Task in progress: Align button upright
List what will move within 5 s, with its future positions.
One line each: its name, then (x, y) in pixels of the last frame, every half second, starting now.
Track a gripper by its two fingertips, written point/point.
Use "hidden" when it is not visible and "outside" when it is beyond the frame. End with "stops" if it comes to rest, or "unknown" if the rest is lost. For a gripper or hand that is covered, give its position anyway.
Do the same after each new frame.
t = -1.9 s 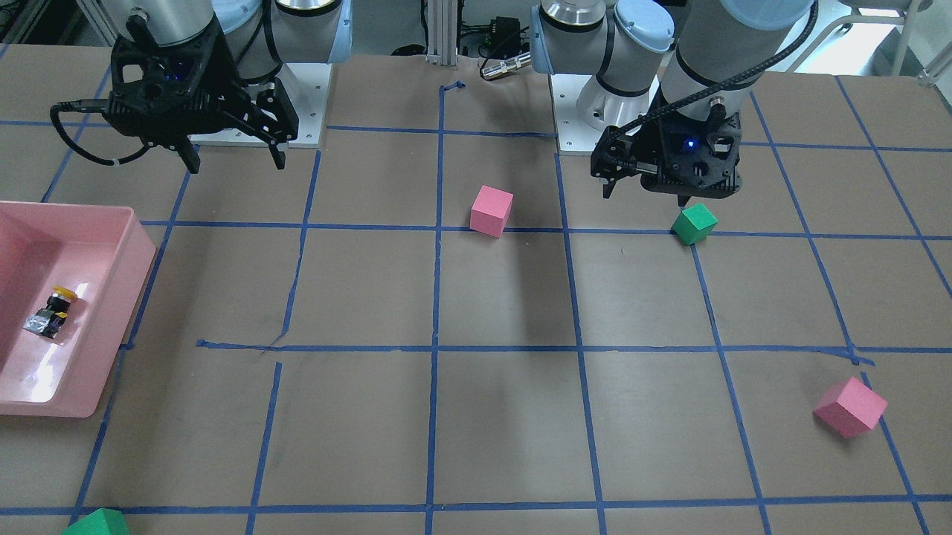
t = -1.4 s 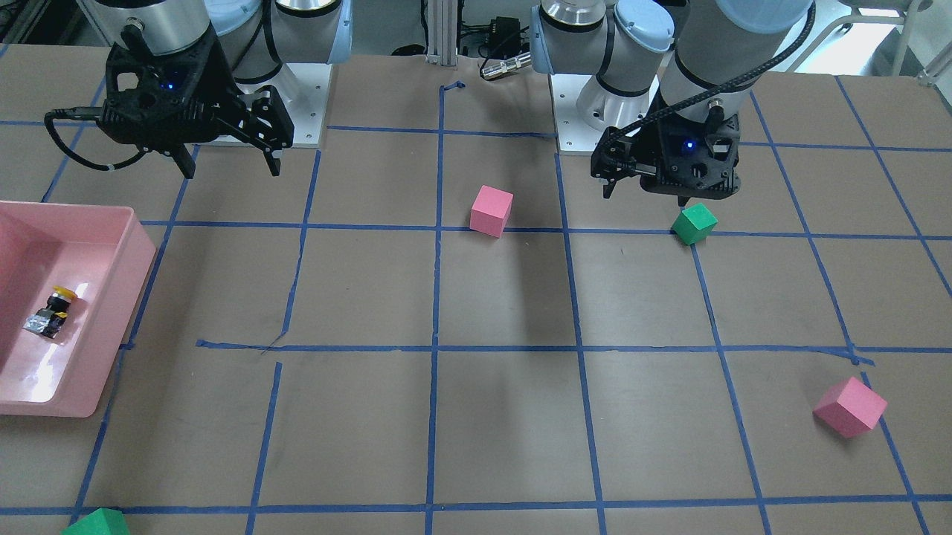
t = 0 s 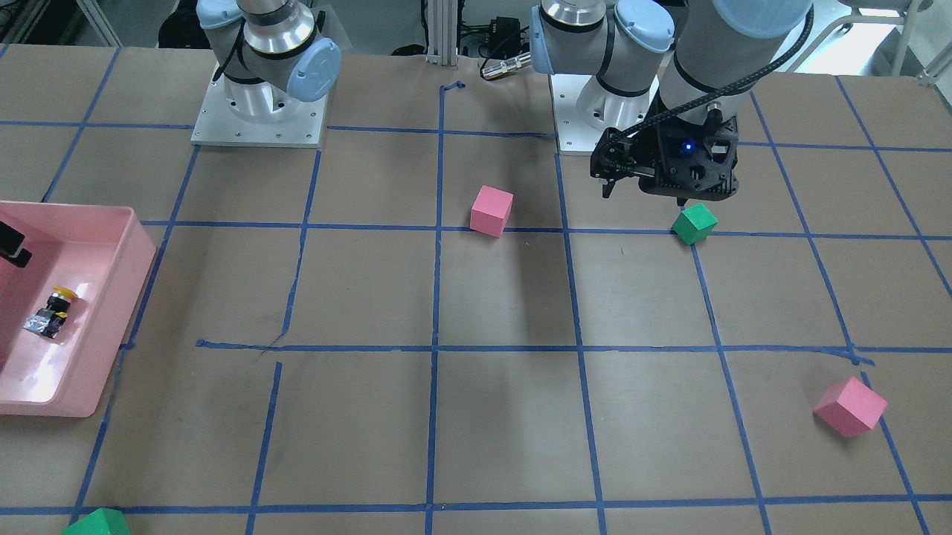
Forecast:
robot's right gripper: (44, 273)/outside (74, 295)/(23, 284) (83, 295)/(34, 284) (82, 297)/(33, 285) (83, 311)/(36, 300) (88, 323)/(42, 312) (89, 323)/(44, 312) (95, 323)/(49, 313) (99, 321)/(53, 313) stops

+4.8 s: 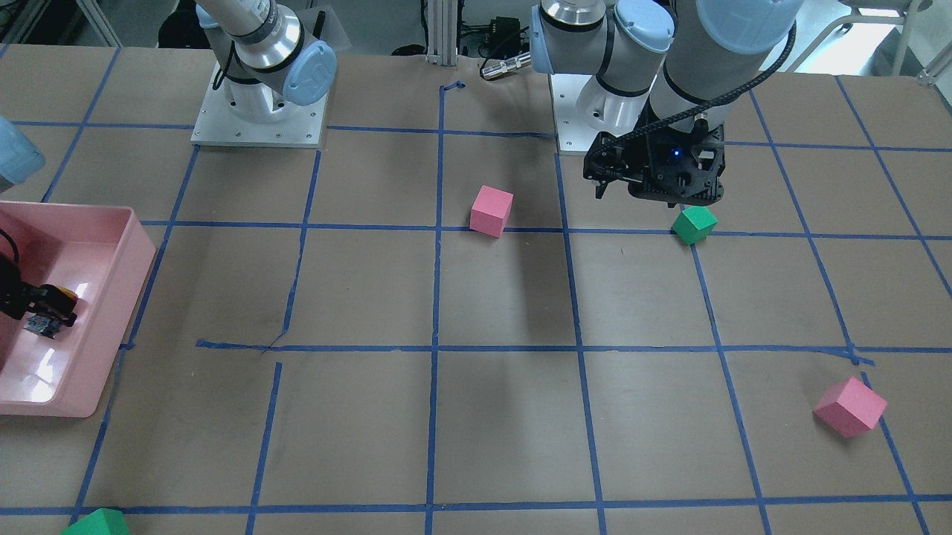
yellow-capped black push button: (51, 312) (47, 311) (42, 309) (27, 301) (33, 297) (100, 309) hidden hidden hidden hidden hidden
robot's left gripper: (673, 195)/(603, 189) (672, 197)/(602, 191) (675, 208)/(604, 200) stops
robot's right gripper: (100, 316)/(55, 311) (91, 315)/(68, 312) (83, 314)/(61, 312) (45, 314)/(21, 312) (67, 320)/(37, 321) (258, 329)/(228, 331) (411, 336)/(385, 337) (455, 330)/(431, 332) stops

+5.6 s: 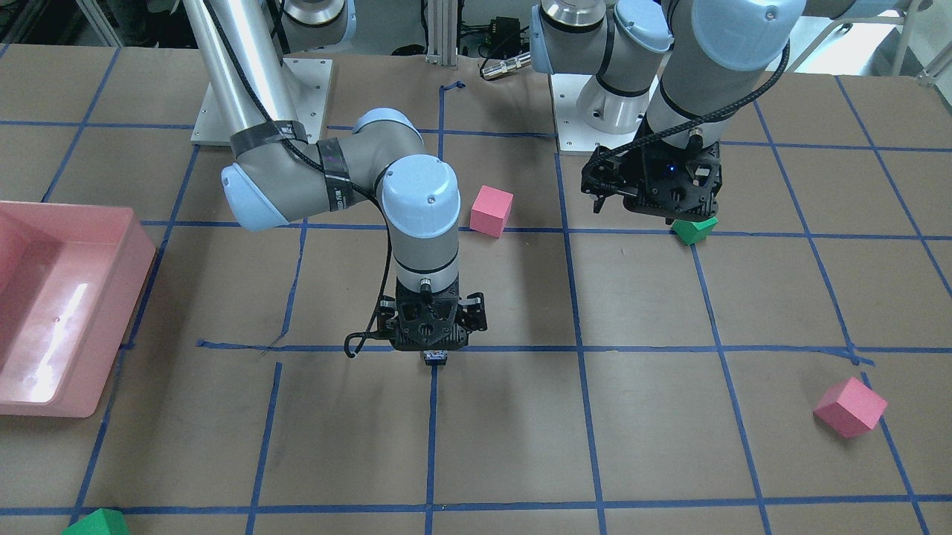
robot's left gripper: (670, 211)/(601, 204) (674, 211)/(605, 204) (655, 234)/(591, 232) (622, 284)/(563, 282) (572, 292)/(514, 292) (525, 283)/(470, 287) (497, 298)/(443, 301) (482, 309)/(430, 310) (479, 315)/(429, 315) (469, 320)/(433, 320) (460, 319)/(442, 319)
robot's right gripper: (455, 328)/(396, 331) (339, 259)/(269, 267) (298, 190)/(220, 201) (293, 188)/(215, 198) stops

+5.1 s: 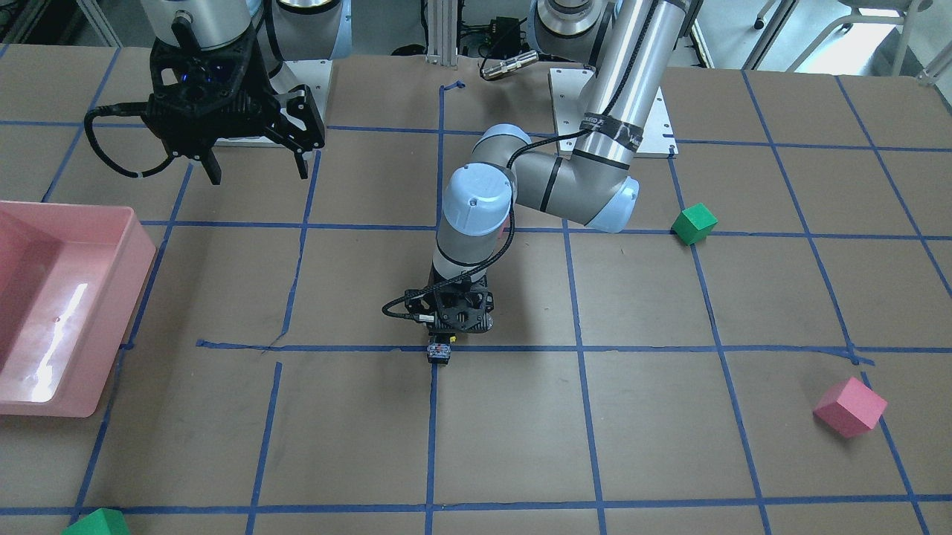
yellow-capped black push button: (439, 339) (435, 333) (436, 327) (439, 320) (439, 314) (439, 307) (440, 307) (442, 308) (443, 309) (442, 305) (440, 302)
robot's left gripper: (460, 319)/(442, 320) (450, 312)/(432, 316) (437, 307)/(424, 320) (441, 300)/(434, 316) (446, 294)/(442, 312) (444, 285)/(441, 303) (440, 286)/(438, 304) (441, 287)/(438, 306) (446, 279)/(441, 314) (452, 270)/(444, 322) (468, 273)/(460, 325)

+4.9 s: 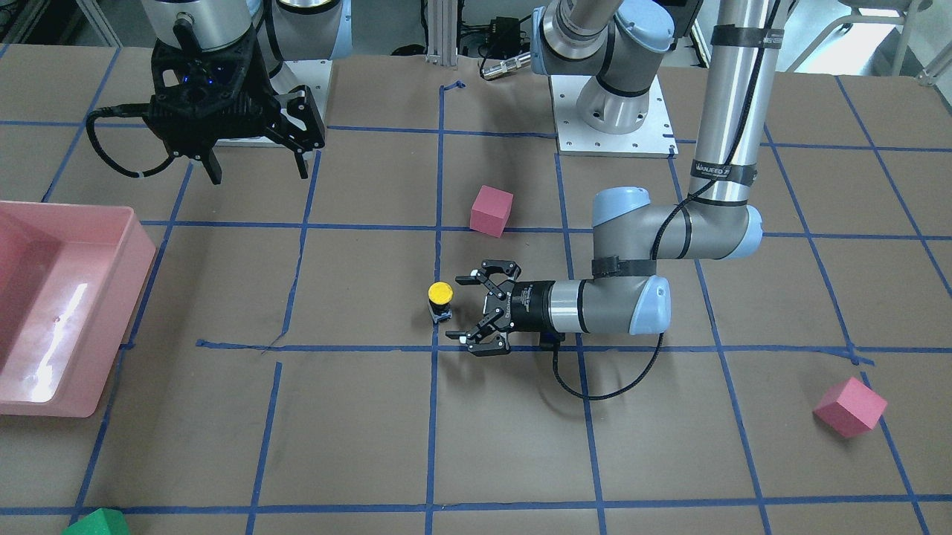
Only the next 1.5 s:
robot's left gripper: (464, 272)/(456, 323) (515, 296)/(508, 349) (623, 319)/(589, 362) (723, 275)/(655, 295)

